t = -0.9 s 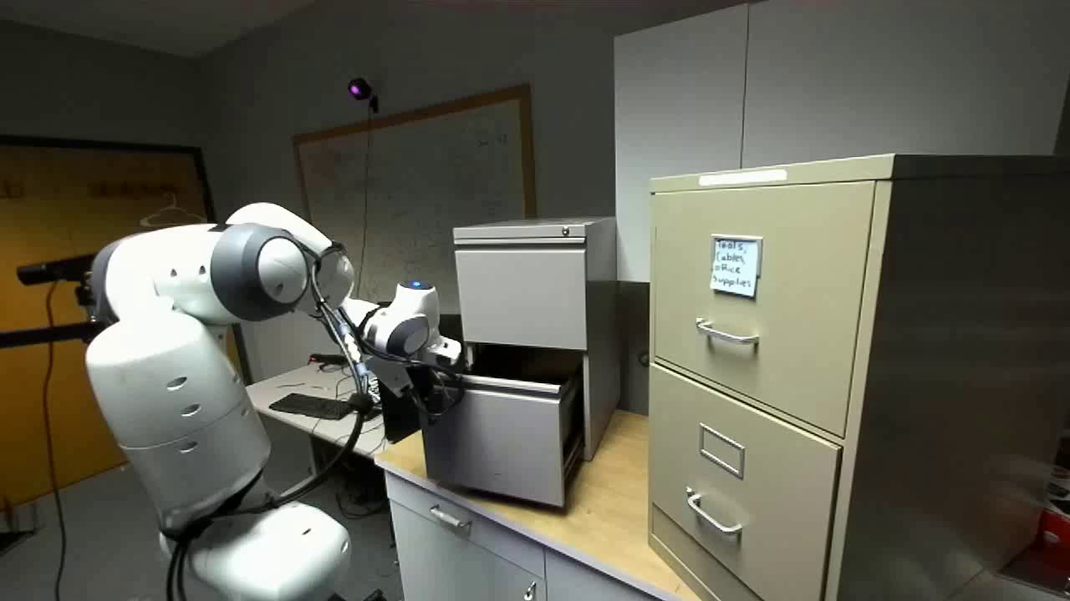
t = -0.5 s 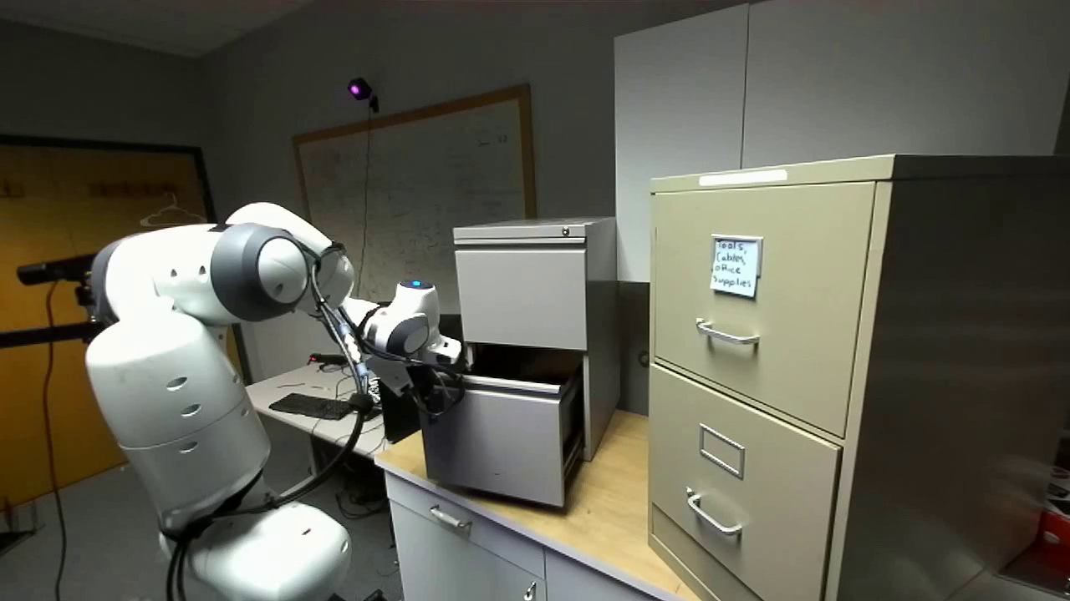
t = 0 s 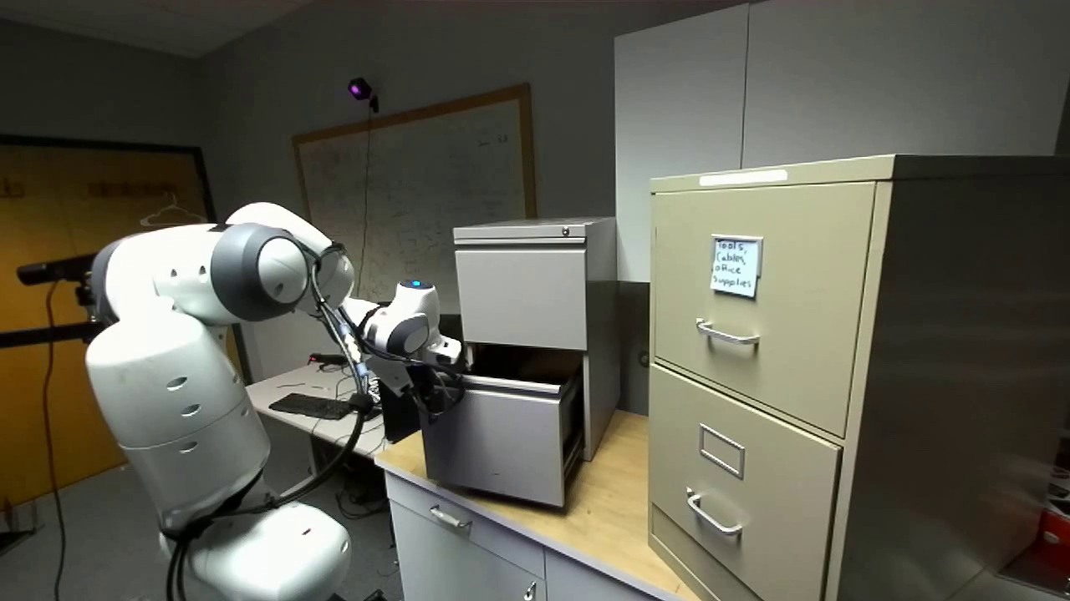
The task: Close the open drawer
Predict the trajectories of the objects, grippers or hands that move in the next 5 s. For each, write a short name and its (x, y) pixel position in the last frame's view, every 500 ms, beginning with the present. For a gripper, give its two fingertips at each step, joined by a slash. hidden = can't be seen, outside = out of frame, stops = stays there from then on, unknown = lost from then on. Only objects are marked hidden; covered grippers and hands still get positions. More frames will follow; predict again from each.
gripper: (433, 423)/(414, 405) (434, 427)/(415, 409) (441, 441)/(427, 425) (459, 428)/(455, 423) (489, 397)/(489, 395) (501, 378)/(500, 376) (508, 380)/(507, 378) (517, 388)/(516, 387) (504, 393)/(503, 391) (506, 389)/(505, 387) (517, 377)/(516, 376)

